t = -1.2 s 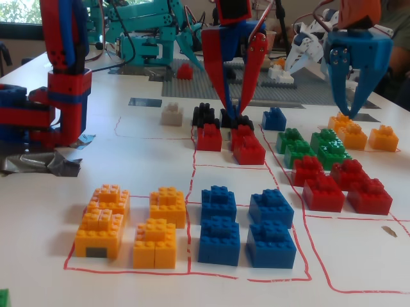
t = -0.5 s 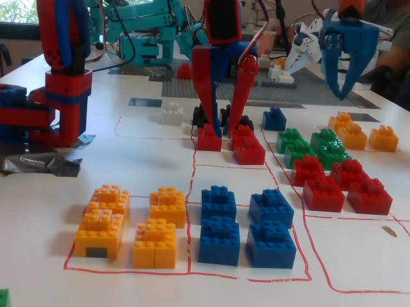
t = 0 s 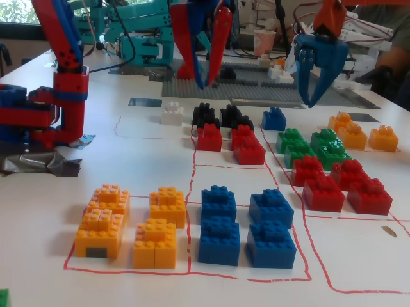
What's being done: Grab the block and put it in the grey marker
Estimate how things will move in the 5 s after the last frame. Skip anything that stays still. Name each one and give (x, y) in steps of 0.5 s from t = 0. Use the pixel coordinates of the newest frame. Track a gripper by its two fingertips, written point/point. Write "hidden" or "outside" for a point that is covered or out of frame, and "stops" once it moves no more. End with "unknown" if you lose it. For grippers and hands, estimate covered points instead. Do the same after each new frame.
white toy block: (172, 114) (172, 114) (172, 114) (172, 114) (172, 114) (172, 114) (170, 110) (167, 86) (163, 55) (158, 48) (150, 64)
blue toy block: (274, 120) (274, 120) (274, 120) (274, 120) (275, 120) (276, 120) (277, 120) (277, 120) (278, 113) (282, 98) (297, 96)
left gripper: (202, 88)/(209, 86) (169, 90)/(196, 91) (154, 94)/(190, 97) (152, 100)/(190, 104) (151, 106)/(188, 111) (151, 112)/(187, 117) (152, 113)/(184, 117) (153, 91)/(179, 94) (151, 60)/(174, 58) (151, 55)/(167, 43) (144, 72)/(157, 60)
right gripper: (307, 105)/(311, 107) (276, 108)/(298, 113) (260, 112)/(291, 119) (254, 118)/(288, 125) (255, 116)/(285, 122) (256, 117)/(287, 123) (259, 121)/(287, 124) (263, 124)/(286, 125) (265, 116)/(286, 119) (270, 103)/(290, 105) (285, 100)/(304, 103)

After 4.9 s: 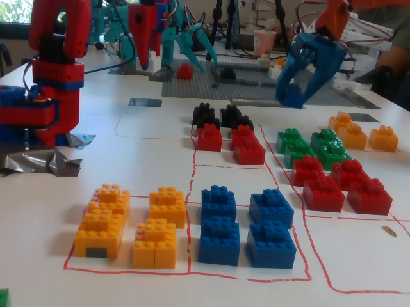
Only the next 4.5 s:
white toy block: (151, 62) (149, 73) (147, 83) (145, 92) (142, 97) stops
blue toy block: (292, 97) (318, 93) (343, 89) (365, 90) (368, 107) (368, 112) stops
left gripper: (145, 70)/(158, 58) (143, 80)/(156, 68) (141, 90)/(154, 79) (138, 97)/(152, 87) (136, 90)/(147, 85) (145, 69)/(148, 66) (160, 44)/(163, 41) (195, 49)/(199, 47) (213, 72)/(217, 68) (209, 93)/(215, 91)
right gripper: (279, 101)/(299, 104) (305, 98)/(325, 100) (331, 94)/(350, 96) (353, 95)/(372, 97) (355, 112)/(377, 112) (353, 111)/(383, 114) (364, 95)/(394, 102) (370, 84)/(374, 86) (352, 102)/(357, 104) (354, 122)/(359, 125)

